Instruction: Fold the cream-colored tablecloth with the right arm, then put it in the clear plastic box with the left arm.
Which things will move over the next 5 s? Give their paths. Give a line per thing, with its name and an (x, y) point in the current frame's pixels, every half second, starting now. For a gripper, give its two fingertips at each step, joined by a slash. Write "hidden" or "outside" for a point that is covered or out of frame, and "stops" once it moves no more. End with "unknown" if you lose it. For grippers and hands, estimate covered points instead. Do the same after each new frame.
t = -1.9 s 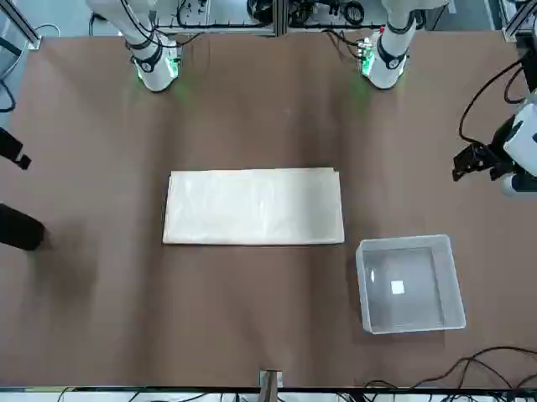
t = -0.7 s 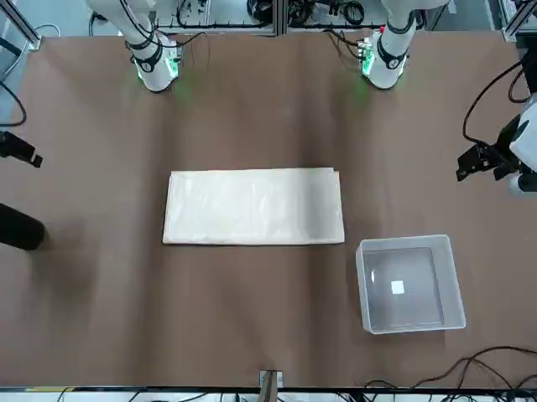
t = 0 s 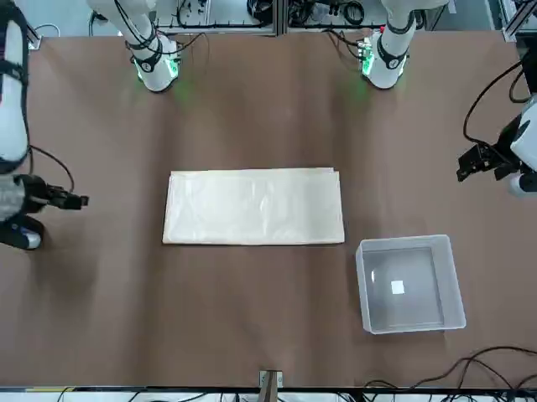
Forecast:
left gripper: (86, 205)/(89, 198) (112, 214)/(113, 208) (134, 224)/(136, 218) (155, 221)/(158, 214) (162, 220)/(165, 213) (169, 219)/(171, 212) (174, 218)/(176, 212) (176, 219)/(177, 213) (177, 220)/(179, 214) (178, 221)/(180, 216) (180, 224)/(180, 220)

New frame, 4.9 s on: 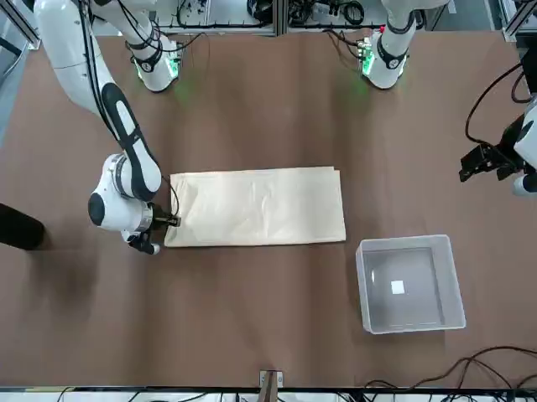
cream-colored tablecloth: (256, 207) (256, 207) (253, 206) (249, 206) (248, 204) (248, 202) (252, 199) (259, 197) (271, 196) (280, 197) (283, 200)
left gripper: (180, 224)/(180, 220) (180, 224)/(180, 220) (176, 219)/(177, 215) (172, 213)/(173, 209) (172, 206)/(173, 201) (178, 195)/(179, 190) (186, 184)/(188, 179) (200, 174)/(202, 169) (222, 167)/(225, 162) (243, 177)/(246, 172) (253, 193)/(256, 189)

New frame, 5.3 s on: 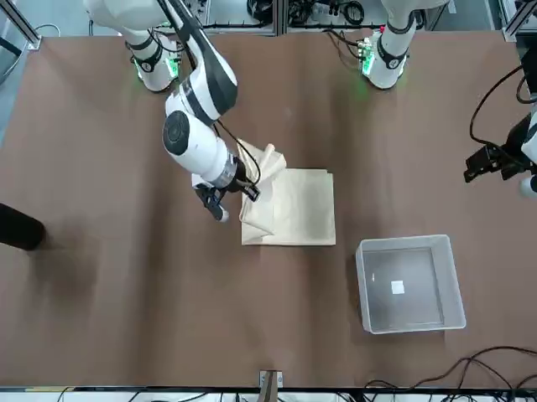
left gripper: (255, 199)/(258, 195) (263, 201)/(266, 197) (263, 212)/(266, 208) (261, 216)/(265, 211) (264, 214)/(267, 209) (272, 206)/(275, 201) (282, 198)/(286, 193) (287, 197)/(290, 192) (288, 199)/(291, 194) (291, 204)/(295, 198) (294, 209)/(299, 202)

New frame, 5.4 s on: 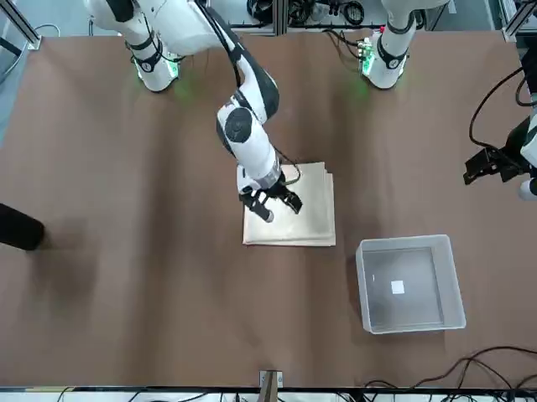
left gripper: (296, 214)/(302, 205) (251, 245)/(258, 237) (184, 265)/(191, 257) (101, 262)/(107, 253) (45, 220)/(50, 211) (29, 170)/(34, 160) (31, 146)/(36, 136) (33, 142)/(36, 131) (33, 152)/(37, 142) (41, 177)/(45, 167) (43, 177)/(46, 167)
right gripper: (465, 184)/(463, 174) (465, 184)/(463, 174) (465, 185)/(463, 175) (461, 187)/(460, 177) (438, 195)/(437, 184) (388, 206)/(388, 196) (341, 219)/(341, 210) (324, 226)/(325, 218) (323, 225)/(324, 216) (322, 221)/(323, 212) (319, 215)/(321, 207)

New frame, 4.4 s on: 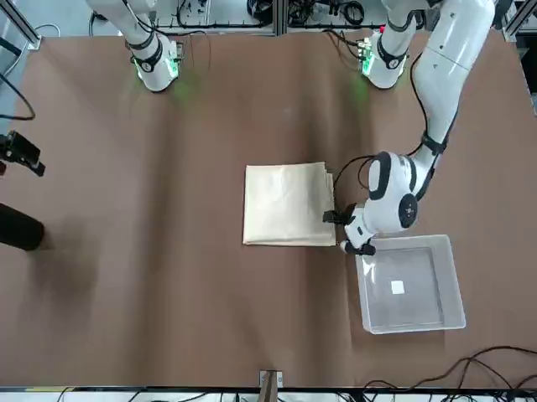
cream-colored tablecloth: (289, 205) (289, 205) (289, 205) (289, 205) (289, 205) (291, 207) (304, 202) (300, 195) (292, 195) (286, 201) (285, 202)
right gripper: (323, 222)/(324, 214) (320, 217)/(321, 208) (318, 217)/(319, 208) (317, 217)/(317, 208) (319, 216)/(320, 210) (322, 217)/(323, 213) (331, 204)/(331, 199) (307, 188)/(307, 183) (281, 194)/(281, 190) (272, 209)/(272, 204) (276, 219)/(275, 210)

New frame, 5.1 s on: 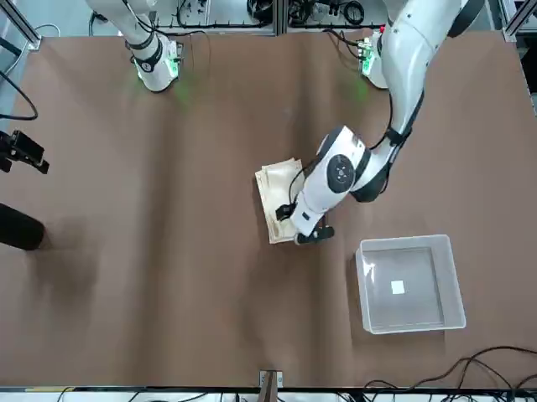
cream-colored tablecloth: (284, 202) (284, 202) (284, 202) (284, 202) (284, 202) (284, 202) (284, 202) (284, 202) (285, 202) (290, 200) (299, 198)
right gripper: (277, 220)/(276, 211) (300, 219)/(299, 209) (311, 216)/(311, 206) (314, 211)/(314, 201) (317, 206)/(317, 196) (313, 207)/(313, 198) (308, 208)/(309, 199) (302, 208)/(304, 199) (295, 212)/(298, 202) (296, 212)/(299, 203) (305, 210)/(307, 203)

